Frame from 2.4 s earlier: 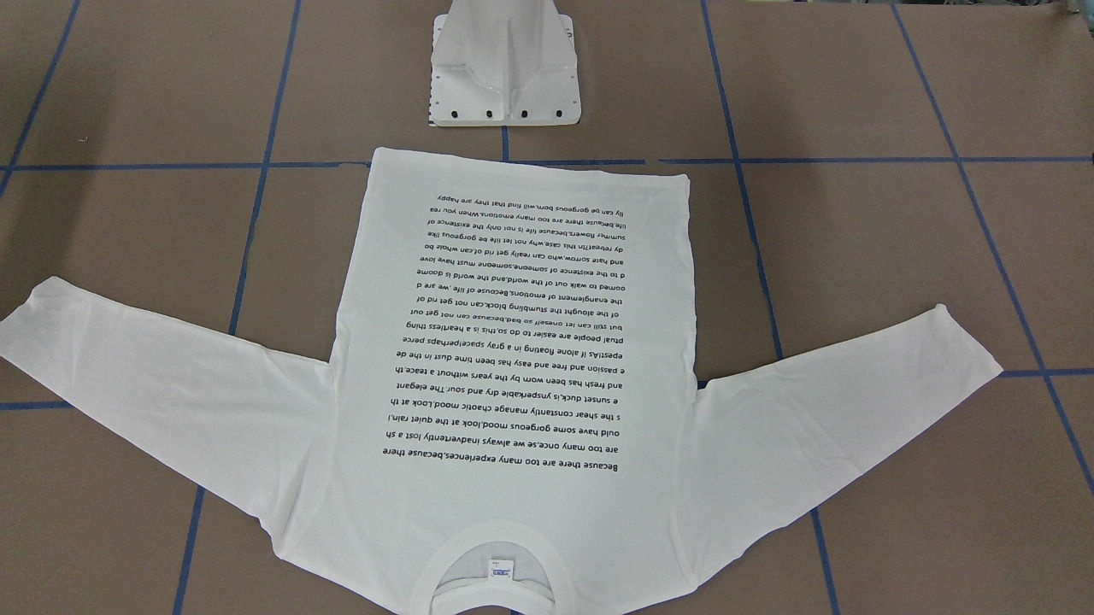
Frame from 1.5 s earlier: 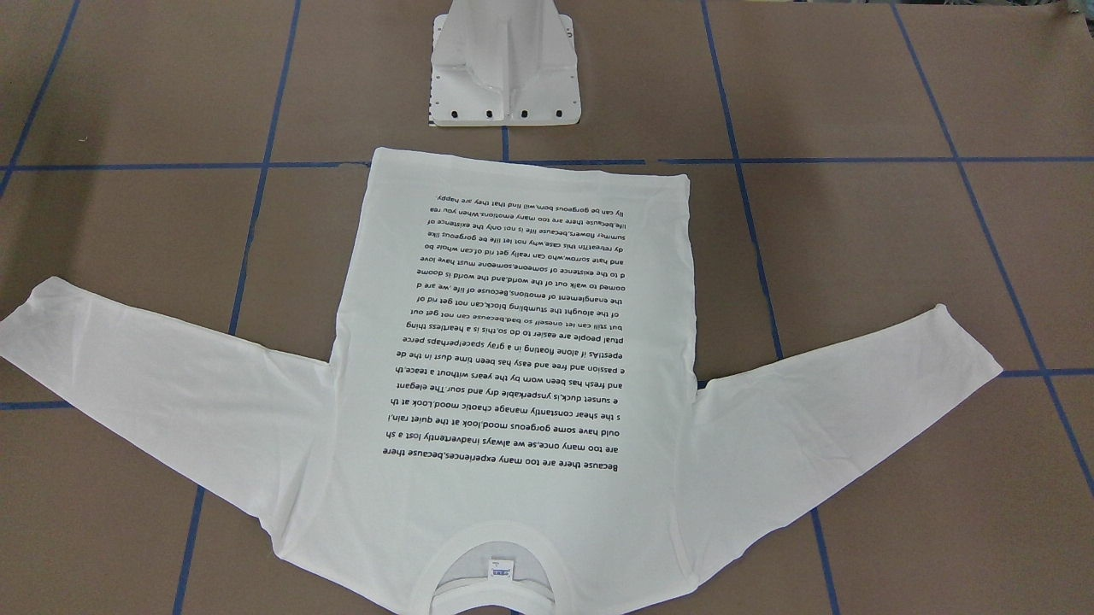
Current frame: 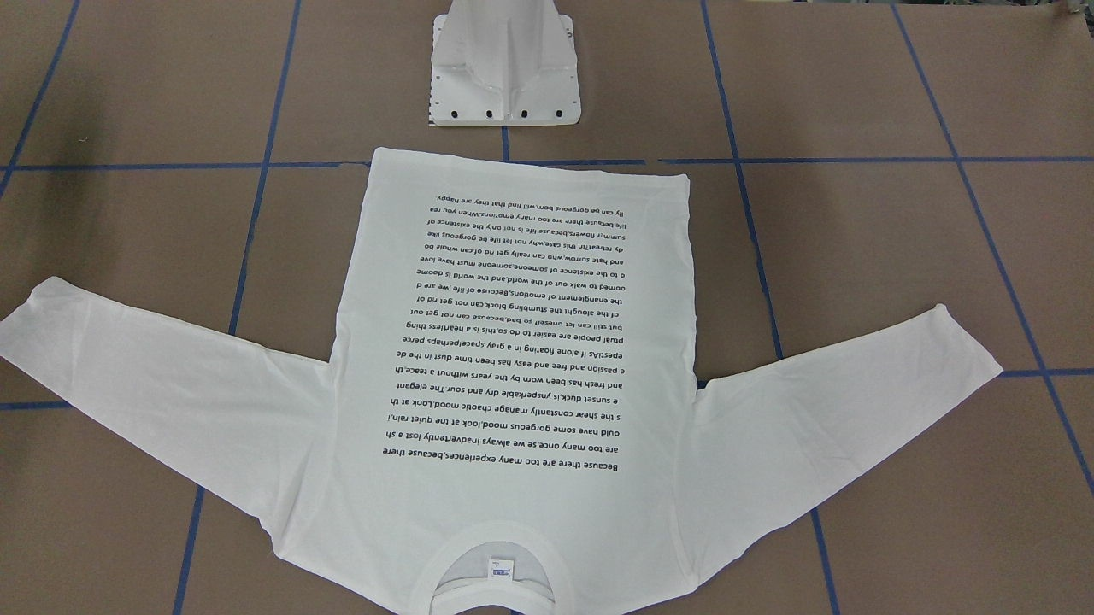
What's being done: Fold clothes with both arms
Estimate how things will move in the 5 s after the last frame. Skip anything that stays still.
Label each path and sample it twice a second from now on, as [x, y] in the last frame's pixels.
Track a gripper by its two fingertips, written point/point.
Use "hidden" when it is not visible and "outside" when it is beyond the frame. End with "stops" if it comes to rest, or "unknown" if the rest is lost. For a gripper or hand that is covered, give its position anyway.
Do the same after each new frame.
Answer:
white long-sleeve shirt with black text: [509, 400] [509, 400] [509, 400] [509, 400] [509, 400] [511, 401] [513, 402] [516, 403] [530, 403] [547, 403] [553, 402]
robot's right gripper: outside [27, 285]/outside [40, 296]/[0, 292] [47, 298]/[13, 295] [50, 299]/[23, 296] [41, 298]/[40, 298] [41, 300]/[41, 300] [45, 330]/[44, 330] [176, 367]/[175, 367] [393, 380]/[392, 380] [558, 382]/[557, 382]

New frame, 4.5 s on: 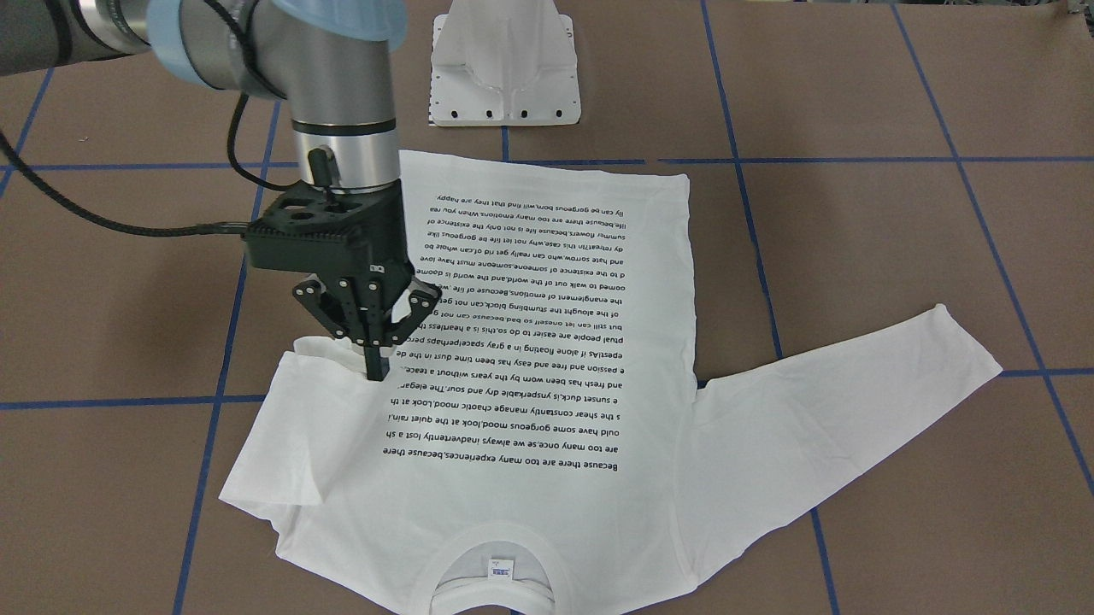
robot's left gripper: outside outside outside outside outside outside outside/[1055, 246] [1063, 295]/[991, 276] [1040, 314]/[980, 304] [975, 319]/[923, 310] [948, 313]/[903, 305]
robot's right gripper: [378, 378]/[377, 378] [551, 384]/[551, 384] [620, 364]/[620, 364] [658, 356]/[657, 356] [697, 343]/[662, 340] [669, 379]/[592, 366] [497, 423]/[415, 415] [207, 383]/[117, 392] [37, 328]/outside [26, 319]/outside [25, 319]/outside

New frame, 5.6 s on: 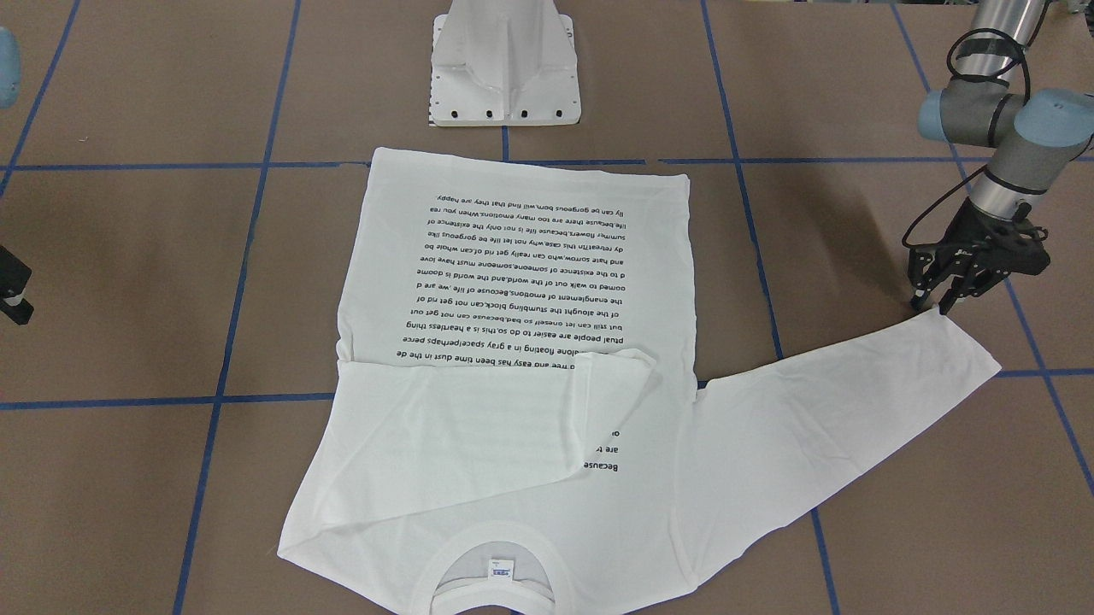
white long-sleeve shirt with black text: [561, 401] [559, 403] [557, 404] [545, 403] [524, 399] [517, 397] [511, 394] stops
robot's left gripper: [939, 313]/[913, 308] [931, 319]/[930, 318] [949, 342]/[948, 342] [847, 354]/[846, 354] [612, 340]/[610, 340] [472, 345]/[470, 344] [424, 304]/[423, 304] [429, 291]/[401, 278] [504, 291]/[443, 265] [645, 258]/[585, 231] [739, 219]/[682, 202]
robot's right gripper: [26, 319]/outside [26, 319]/outside [27, 319]/outside [25, 319]/outside [24, 320]/outside [23, 320]/outside [23, 320]/outside [27, 321]/outside [88, 315]/[2, 326] [228, 261]/[159, 261] [296, 162]/[235, 161]

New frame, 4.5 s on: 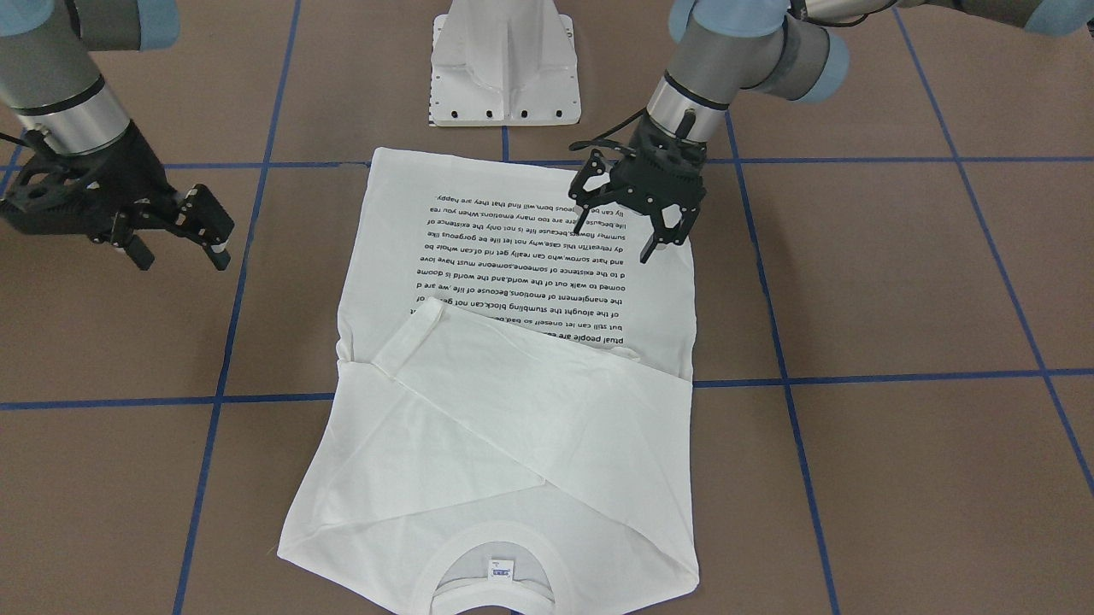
robot's left gripper: [636, 261]/[575, 233] [736, 221]/[679, 203] [736, 202]/[684, 190] [717, 203]/[685, 196] [708, 196]/[677, 189] [690, 192]/[668, 188] [675, 189]/[674, 189] [676, 180]/[676, 180] [667, 170]/[667, 170] stops
robot's right gripper: [221, 268]/[150, 268] [293, 167]/[232, 166] [314, 143]/[255, 141] [315, 142]/[256, 141] [315, 142]/[257, 140] [316, 141]/[258, 140] [319, 140]/[261, 139] [333, 136]/[276, 135] [375, 140]/[330, 136] [398, 142]/[369, 138] [397, 147]/[369, 143]

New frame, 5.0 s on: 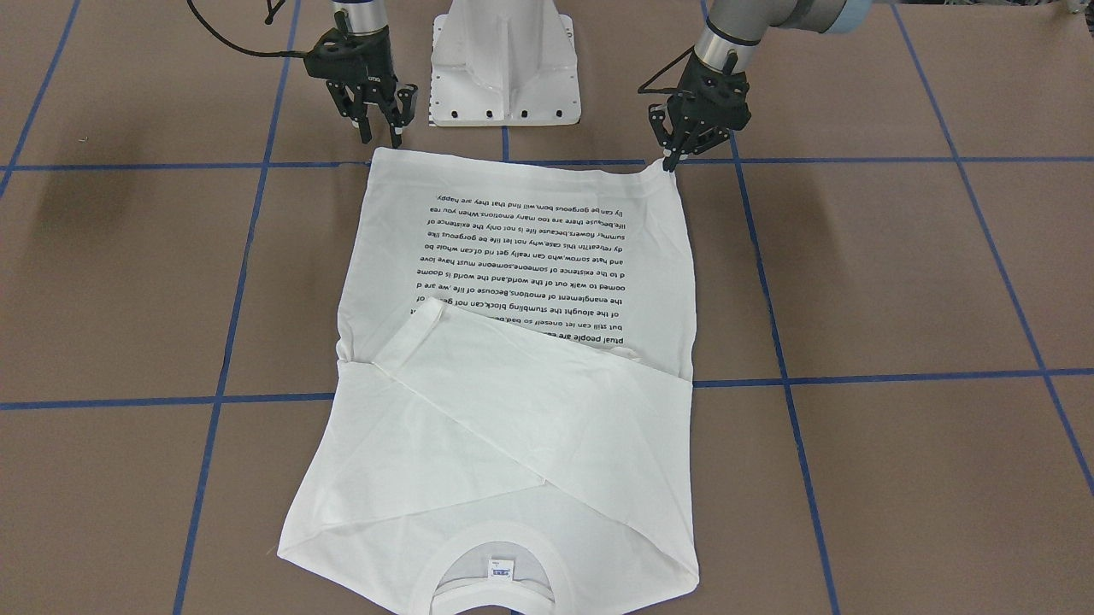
white long-sleeve shirt with black text: [508, 393] [508, 393] [508, 393] [508, 393] [508, 393] [508, 393] [508, 392] [508, 390] [513, 318] [519, 246] [524, 266]
robot's left gripper: [667, 170]/[667, 170] [667, 169]/[667, 169] [667, 167]/[667, 167] [668, 167]/[668, 167] [668, 167]/[668, 167] [668, 166]/[668, 166] [668, 164]/[668, 164] [666, 160]/[665, 159] [658, 117]/[658, 117] [670, 4]/[670, 4] [678, 56]/[677, 56]
robot's right gripper: [397, 148]/[369, 144] [395, 158]/[368, 154] [405, 165]/[380, 161] [399, 169]/[373, 164] [395, 168]/[367, 162] [395, 165]/[371, 160] [392, 164]/[373, 160] [385, 159]/[383, 159] [354, 118]/[352, 118] [317, 49]/[315, 48] [315, 98]/[312, 97]

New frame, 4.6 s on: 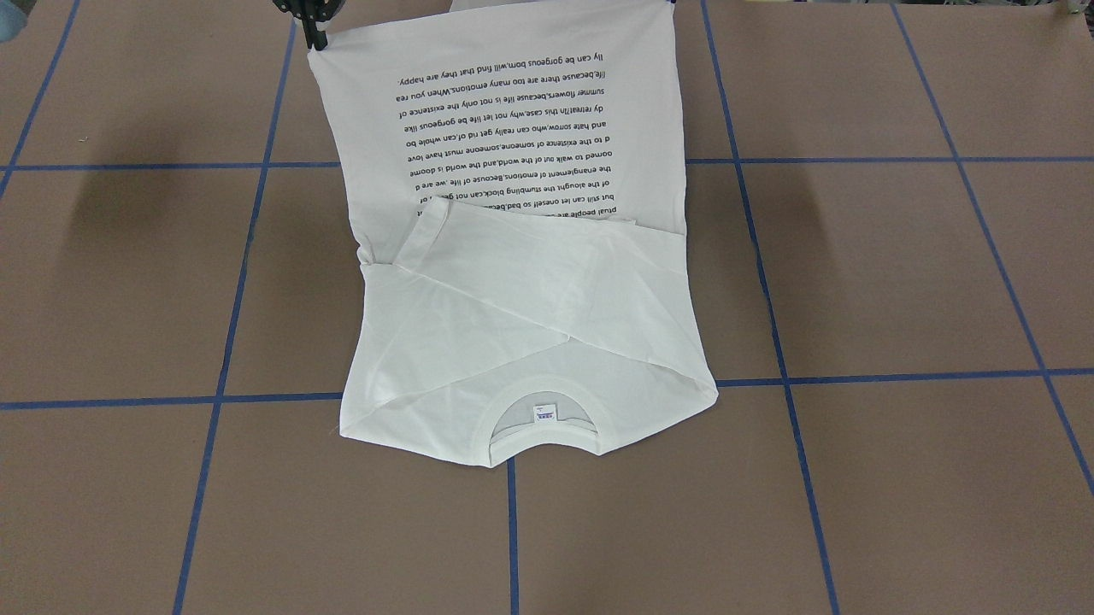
white long-sleeve shirt with black text: [520, 231] [525, 276] [531, 322] [533, 346] [532, 347] [530, 347] [529, 348] [528, 349] [528, 349] [533, 349] [598, 363]
robot's left gripper: [669, 1]/[668, 1] [695, 84]/[695, 84] [755, 245]/[755, 245] [739, 336]/[739, 336] [715, 383]/[715, 383] [715, 352]/[698, 348] [719, 288]/[662, 277] [704, 262]/[650, 256] [679, 246]/[643, 243] [666, 237]/[664, 237] [768, 302]/[766, 301]
robot's right gripper: [320, 51]/[317, 50] [316, 121]/[313, 120] [319, 260]/[317, 260] [337, 324]/[334, 323] [340, 360]/[337, 359] [361, 375]/[315, 367] [339, 352]/[266, 345] [339, 347]/[266, 341] [339, 346]/[266, 340] [340, 346]/[267, 340] [348, 342]/[275, 335]

